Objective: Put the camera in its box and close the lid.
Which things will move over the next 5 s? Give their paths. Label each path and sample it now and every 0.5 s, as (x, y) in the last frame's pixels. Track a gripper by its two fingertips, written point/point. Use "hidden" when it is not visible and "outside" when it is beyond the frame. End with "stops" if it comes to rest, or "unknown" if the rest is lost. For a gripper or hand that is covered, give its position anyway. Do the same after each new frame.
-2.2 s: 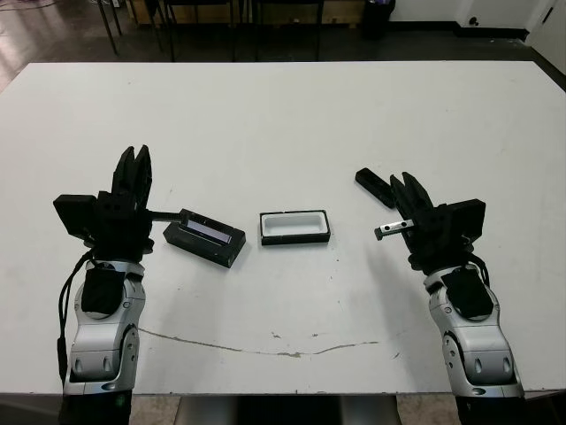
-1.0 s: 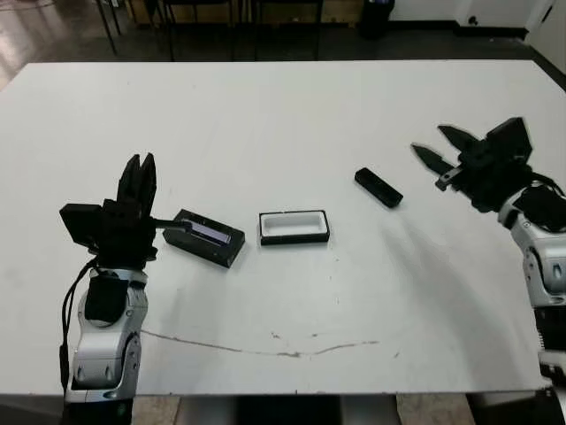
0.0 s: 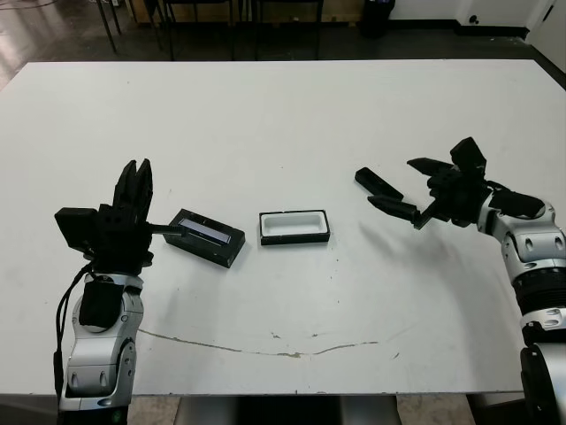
small black camera: (378, 188) (378, 188) (378, 188) (378, 186) (378, 184) (349, 193) (320, 202) (306, 209) (312, 213) (314, 218) (314, 219)
right gripper: (368, 198)/(407, 162) (368, 199)/(396, 174) (369, 199)/(386, 185) (369, 202)/(388, 186) (375, 197)/(388, 184) (354, 206)/(360, 188) (332, 214)/(331, 192) (322, 220)/(316, 197) (326, 225)/(321, 201) (327, 228)/(322, 205) (327, 230)/(321, 206)

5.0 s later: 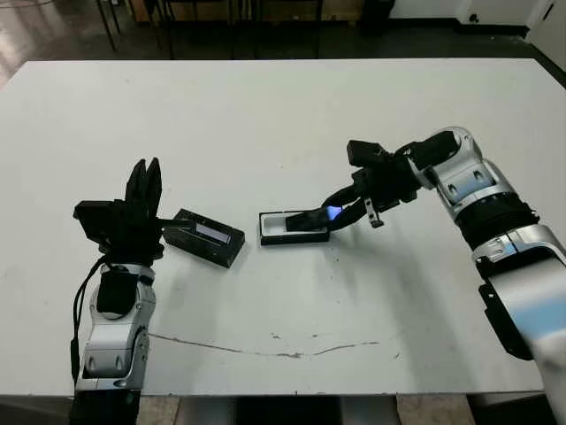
small black camera: (314, 219) (296, 222) stops
left gripper: (143, 159)/(156, 158) (145, 159)/(157, 157) (145, 158)/(157, 157) (138, 164)/(150, 162) (129, 170)/(141, 168) (133, 166)/(146, 165) (137, 162)/(150, 161) (142, 161)/(155, 160) (147, 169)/(159, 168) (157, 163)/(167, 165) (170, 148)/(178, 156)
right gripper: (327, 230)/(321, 206) (309, 232)/(304, 209) (306, 231)/(296, 207) (319, 220)/(339, 179) (335, 207)/(393, 145) (325, 196)/(365, 152) (314, 185)/(337, 160) (308, 182)/(316, 171) (317, 211)/(322, 200) (346, 203)/(352, 192) (389, 169)/(399, 160)

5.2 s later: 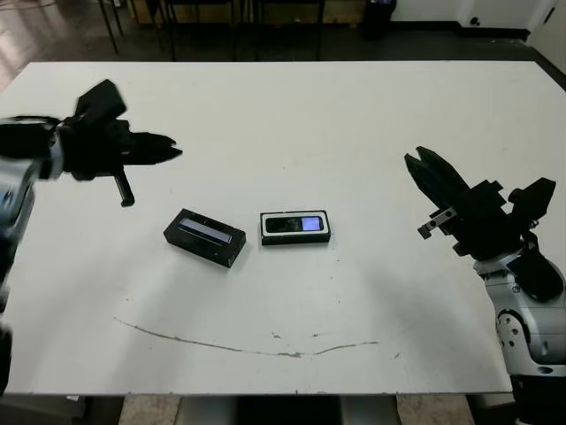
black box lid: (204, 238) (204, 238) (204, 238) (194, 248) (190, 266) (197, 289) stops
left gripper: (175, 143)/(182, 152) (197, 172)/(204, 187) (203, 198)/(207, 208) (178, 221)/(177, 229) (173, 243)/(171, 253) (181, 270)/(177, 279) (141, 197)/(144, 208) (109, 165)/(141, 187) (136, 197)/(177, 236) (163, 230)/(212, 284) (171, 251)/(223, 307)
right gripper: (406, 155)/(417, 147) (400, 160)/(411, 153) (399, 166)/(411, 159) (400, 167)/(411, 160) (399, 167)/(411, 160) (399, 167)/(410, 160) (398, 168)/(409, 161) (396, 171)/(408, 164) (395, 174)/(406, 167) (393, 178)/(404, 171) (392, 179)/(403, 173)

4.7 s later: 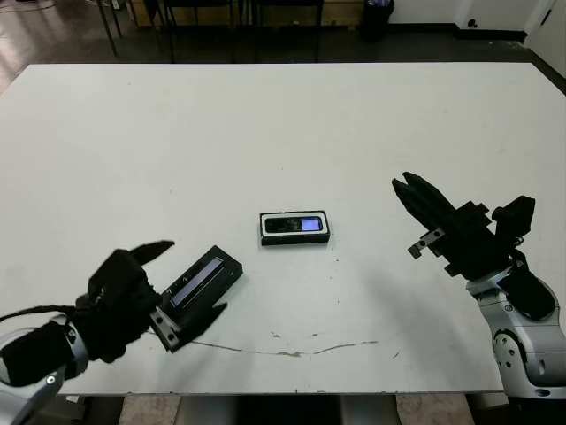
black box lid: (197, 289) (197, 289) (197, 281) (195, 241) (193, 202) (196, 171) (222, 174) (249, 178) (265, 188) (273, 205) (278, 217)
left gripper: (174, 243)/(226, 304) (168, 256)/(221, 309) (164, 260)/(217, 306) (164, 226)/(215, 268) (164, 192)/(212, 231) (170, 165)/(215, 202) (200, 167)/(235, 205) (230, 168)/(256, 208) (249, 179)/(270, 216) (258, 197)/(274, 234) (262, 210)/(272, 249)
right gripper: (393, 179)/(403, 173) (392, 180)/(403, 174) (392, 181)/(402, 175) (391, 185)/(402, 179) (391, 188)/(402, 182) (391, 191)/(402, 185) (393, 190)/(404, 184) (395, 189)/(405, 184) (395, 189)/(405, 184) (396, 189)/(406, 184) (399, 191)/(410, 186)

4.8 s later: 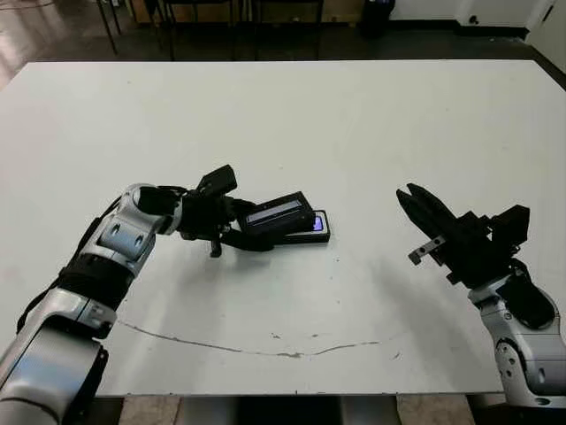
black box lid: (277, 217) (279, 216) (285, 217) (289, 218) (292, 218) (296, 218) (302, 220) (304, 229) (302, 229) (297, 229) (293, 229)
left gripper: (262, 209)/(274, 247) (262, 212)/(269, 252) (267, 210)/(271, 251) (271, 207)/(273, 249) (273, 208)/(278, 248) (275, 210)/(282, 251) (281, 211)/(287, 251) (288, 215)/(287, 255) (286, 215)/(284, 256) (287, 207)/(280, 264) (248, 198)/(241, 262)
right gripper: (397, 189)/(408, 184) (402, 194)/(414, 188) (402, 194)/(414, 188) (403, 197)/(413, 191) (404, 200)/(415, 194) (404, 200)/(415, 194) (407, 200)/(418, 194) (409, 205)/(419, 199) (407, 207)/(418, 201) (405, 206)/(416, 200) (401, 203)/(412, 197)

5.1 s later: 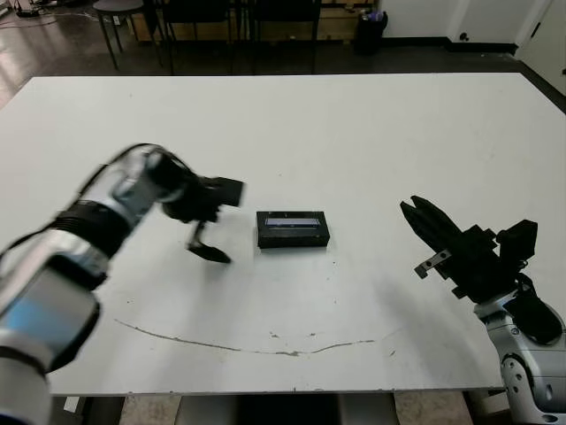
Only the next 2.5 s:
left gripper: (238, 197)/(231, 261) (227, 166)/(238, 205) (223, 146)/(247, 165) (249, 173)/(266, 186) (274, 199)/(285, 208) (289, 215)/(296, 221)
right gripper: (401, 202)/(411, 197) (394, 200)/(405, 194) stops

